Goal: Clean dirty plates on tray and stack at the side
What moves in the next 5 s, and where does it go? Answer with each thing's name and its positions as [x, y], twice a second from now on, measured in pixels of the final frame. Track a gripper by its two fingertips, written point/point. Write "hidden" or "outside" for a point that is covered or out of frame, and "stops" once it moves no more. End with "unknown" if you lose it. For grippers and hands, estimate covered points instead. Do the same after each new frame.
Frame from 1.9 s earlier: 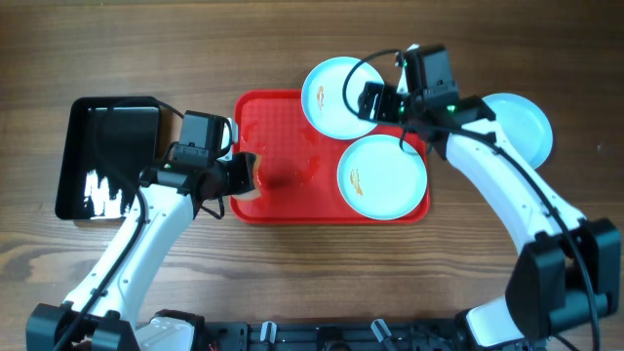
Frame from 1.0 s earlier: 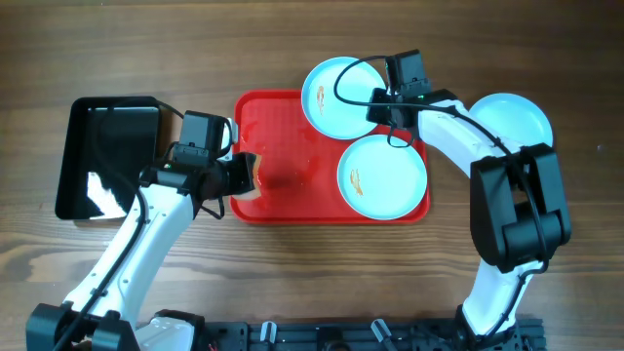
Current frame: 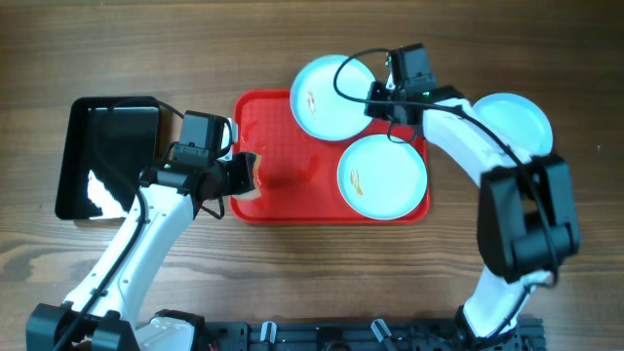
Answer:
light blue plate: [333, 98] [306, 116] [290, 142] [279, 166] [278, 161] stops
orange and green sponge: [249, 176] [242, 167] [232, 171] [235, 185] [249, 179] [268, 168] [278, 172] [279, 173] [263, 166] [260, 158] [266, 154]
robot's left gripper: [244, 174]/[244, 174] [243, 173]/[243, 173] [220, 176]/[220, 176] [229, 188]/[230, 188] [245, 172]/[245, 172] [271, 163]/[271, 163] [285, 168]/[285, 168] [276, 168]/[276, 168] [254, 158]/[254, 158] [246, 152]/[246, 152] [270, 150]/[270, 150]
robot's right gripper: [374, 100]/[374, 100] [347, 116]/[348, 116] [333, 142]/[333, 142] [319, 169]/[319, 169] [320, 165]/[320, 165] stops

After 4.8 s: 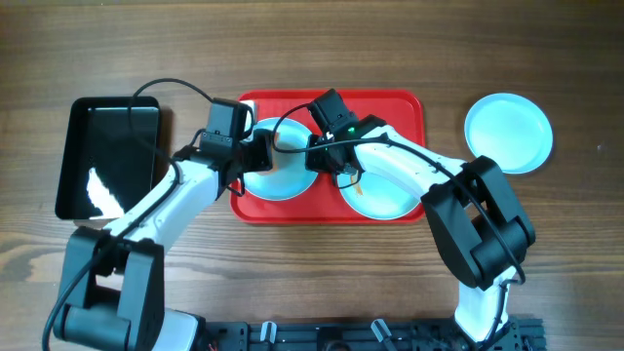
light blue plate: [277, 159] [277, 159] [277, 159] [277, 160] [277, 161] [277, 161] [277, 161] [276, 160] [276, 160] [276, 161] [286, 135]
orange and green sponge: [262, 154] [272, 155] [281, 156] [257, 156] [258, 155] [277, 170] [283, 177] [266, 169] [249, 161] [233, 152] [227, 163]
robot's left gripper: [263, 149]/[264, 149] [289, 153]/[289, 153] [286, 153]/[286, 153] [246, 152]/[246, 152] [253, 152]/[253, 152] [285, 175]/[285, 175] [281, 180]/[281, 180] [257, 173]/[257, 173] [237, 157]/[237, 157] [230, 128]/[230, 128] [215, 169]/[215, 169]
robot's right gripper: [318, 163]/[318, 164] [318, 163]/[318, 164] [318, 163]/[318, 163] [318, 163]/[318, 164] [318, 164]/[318, 164] [318, 164]/[318, 164] [318, 164]/[318, 164] [318, 164]/[318, 164] [317, 164]/[318, 165] [317, 164]/[317, 164] [325, 150]/[325, 150]

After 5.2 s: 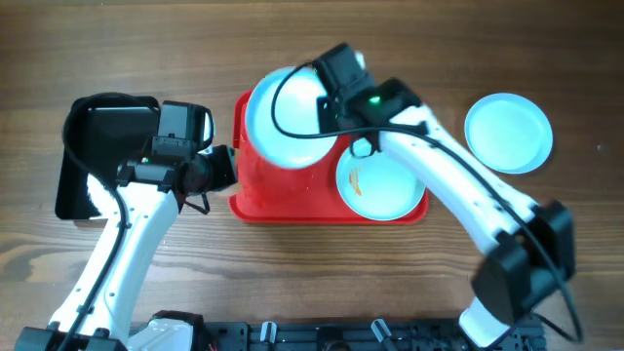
light blue plate: [292, 117] [307, 102] [322, 86] [335, 73] [342, 73] [370, 97] [446, 74] [504, 112] [522, 121] [521, 123] [511, 129]
orange and green sponge: [226, 171] [229, 172] [232, 173] [235, 174] [241, 171] [245, 170] stops
robot's left gripper: [223, 170]/[223, 170] [229, 174]/[229, 174] [232, 175]/[232, 175] [232, 175]/[232, 175] [238, 170]/[238, 170] [240, 168]/[241, 168] stops
robot's right gripper: [340, 110]/[340, 110] [363, 83]/[363, 82] [347, 70]/[347, 69] [353, 60]/[353, 60] [356, 59]/[356, 59] [392, 90]/[392, 90] [489, 88]/[489, 88] [534, 150]/[534, 150] [561, 153]/[561, 154] [535, 159]/[535, 159] [528, 164]/[528, 165]

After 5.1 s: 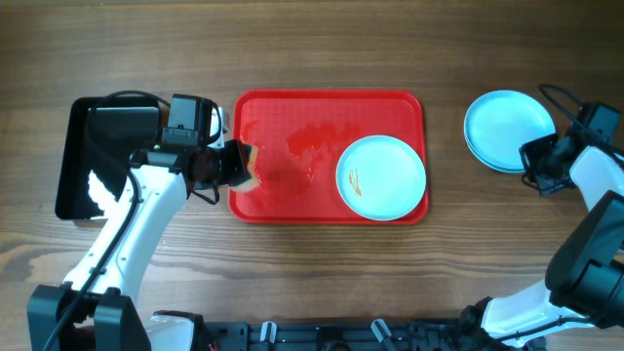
pale turquoise plate: [381, 177] [381, 177] [381, 177] [381, 177] [381, 177] [381, 177] [381, 177] [367, 176] [337, 172] [323, 172] [319, 173]
robot's right gripper: [527, 166]/[527, 166] [520, 150]/[531, 178] [545, 117]/[560, 157] [521, 114]/[538, 152] [411, 134]/[447, 148] [405, 156]/[435, 157] [407, 155]/[426, 154] [409, 159]/[415, 159] [380, 165]/[386, 165] [354, 174]/[370, 172] [357, 183]/[371, 185]

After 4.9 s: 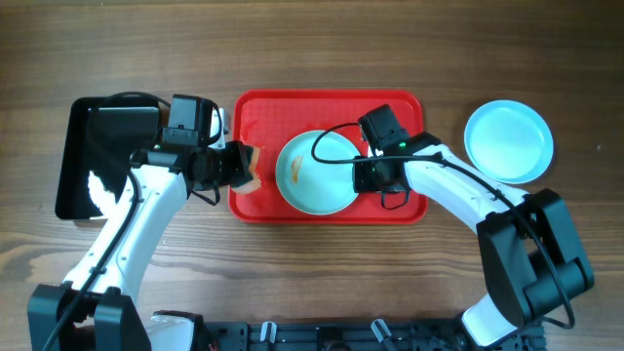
pale turquoise plate: [319, 173] [320, 173] [309, 160] [303, 159] [299, 158] stops
orange and green sponge: [248, 169] [248, 169] [253, 164] [276, 163] [295, 161] [298, 159] [283, 157] [269, 155] [278, 149] [293, 142] [294, 142]
robot's left gripper: [243, 167]/[243, 167] [243, 167]/[243, 167] [249, 163]/[249, 163] [286, 161]/[287, 161] [291, 155]/[291, 155] [297, 158]/[298, 158] [281, 159]/[281, 159] [258, 150]/[258, 150] [270, 135]/[270, 135] [295, 135]/[295, 135] [292, 140]/[292, 140]
robot's right gripper: [356, 182]/[373, 183] [359, 181]/[360, 181] [350, 164]/[351, 164] [336, 163]/[337, 163] stops

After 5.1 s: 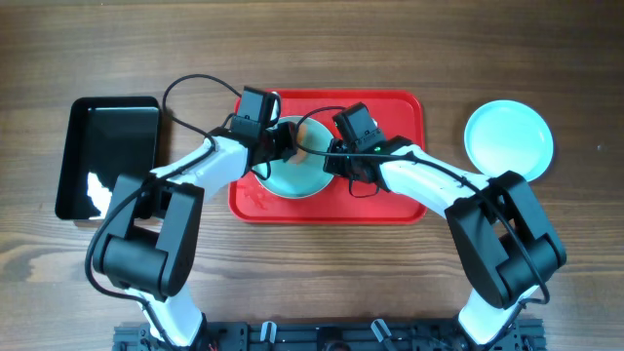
pale turquoise plate: [293, 157] [291, 159] [288, 160] [290, 158] [291, 158] [293, 155] [296, 148] [299, 141] [298, 144] [297, 149] [295, 153]
orange and green sponge: [292, 143] [265, 149] [247, 146] [253, 140] [279, 157] [274, 158] [276, 144] [278, 130] [284, 116] [283, 113] [269, 128]
robot's left gripper: [289, 141]/[289, 141] [258, 149]/[258, 149] [228, 137]/[228, 137] [253, 134]/[254, 134] [280, 158]/[280, 158] [262, 160]/[262, 160] [257, 138]/[257, 138] [266, 120]/[267, 120] [278, 99]/[278, 99] [281, 108]/[281, 108] [255, 121]/[255, 121]

